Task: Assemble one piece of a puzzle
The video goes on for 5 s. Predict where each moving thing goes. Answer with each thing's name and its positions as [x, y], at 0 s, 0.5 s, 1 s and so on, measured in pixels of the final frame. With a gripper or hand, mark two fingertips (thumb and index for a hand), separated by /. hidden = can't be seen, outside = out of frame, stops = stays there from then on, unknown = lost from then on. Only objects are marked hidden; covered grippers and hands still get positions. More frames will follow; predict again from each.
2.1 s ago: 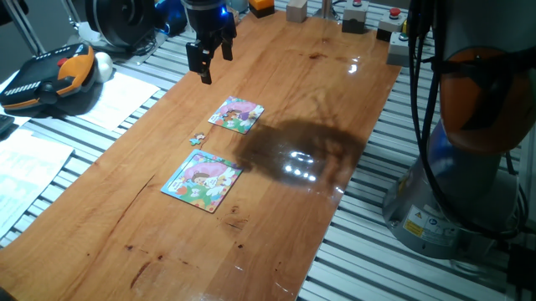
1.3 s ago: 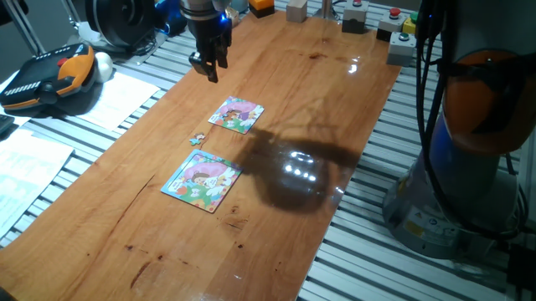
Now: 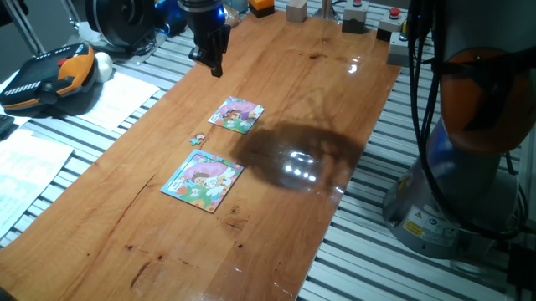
gripper: [217, 72]/[217, 72] [216, 73]/[216, 73] [216, 73]/[216, 73] [207, 78]/[207, 78] [197, 91]/[197, 91] [193, 97]/[193, 97] [193, 98]/[193, 98] [192, 99]/[192, 99] [188, 104]/[188, 104] stops

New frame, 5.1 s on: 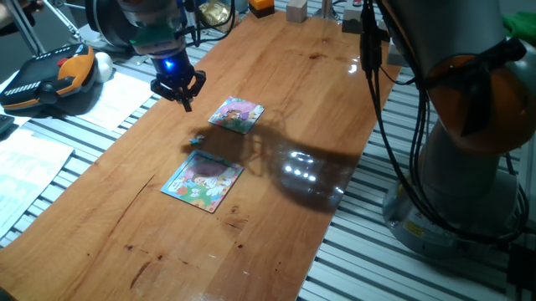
gripper: [188, 106]/[188, 106] [188, 107]/[188, 107] [190, 108]/[190, 108] [191, 109]/[191, 109] [189, 109]/[193, 110] [189, 110]/[193, 110] [190, 112]/[193, 113] [191, 113]/[194, 114] [192, 115]/[195, 116] stops

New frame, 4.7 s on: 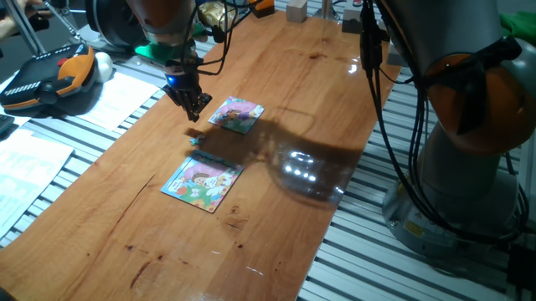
gripper: [192, 116]/[195, 117] [192, 117]/[196, 119] [187, 116]/[201, 122] [187, 120]/[202, 127] [188, 125]/[202, 132] [189, 126]/[203, 132] [190, 127]/[204, 133] [190, 128]/[204, 134] [192, 129]/[206, 135] [192, 130]/[206, 137] [195, 132]/[204, 136]

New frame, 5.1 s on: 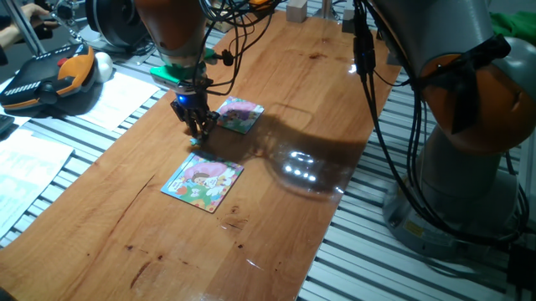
small colourful jigsaw piece: [197, 139] [197, 139] [197, 134] [202, 127] [208, 121] [214, 114] [220, 110] [223, 109] [226, 111] stops
operator's hand: [43, 22]/[49, 13] [43, 21]/[49, 13] [42, 18]/[49, 10] [45, 16]/[52, 8] [49, 14]/[55, 6] [53, 13]/[59, 6] [55, 13]/[63, 5] [57, 12]/[64, 4] stops
gripper: [195, 132]/[204, 136] [195, 132]/[203, 135] [194, 128]/[203, 131] [197, 122]/[206, 125] [203, 114]/[212, 117] [211, 108]/[220, 111] [217, 104]/[226, 107] [220, 101]/[230, 104] [223, 104]/[232, 107] stops

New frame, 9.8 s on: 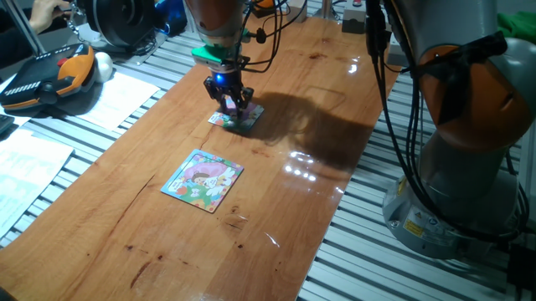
gripper: [225, 109]/[238, 113] [221, 105]/[242, 112] [226, 106]/[237, 110] [231, 109]/[232, 109] [230, 111]/[230, 111] [228, 112]/[228, 112] [227, 113]/[227, 113] [226, 114]/[226, 114] [225, 116]/[225, 116] [226, 114]/[226, 114] [226, 104]/[226, 104]

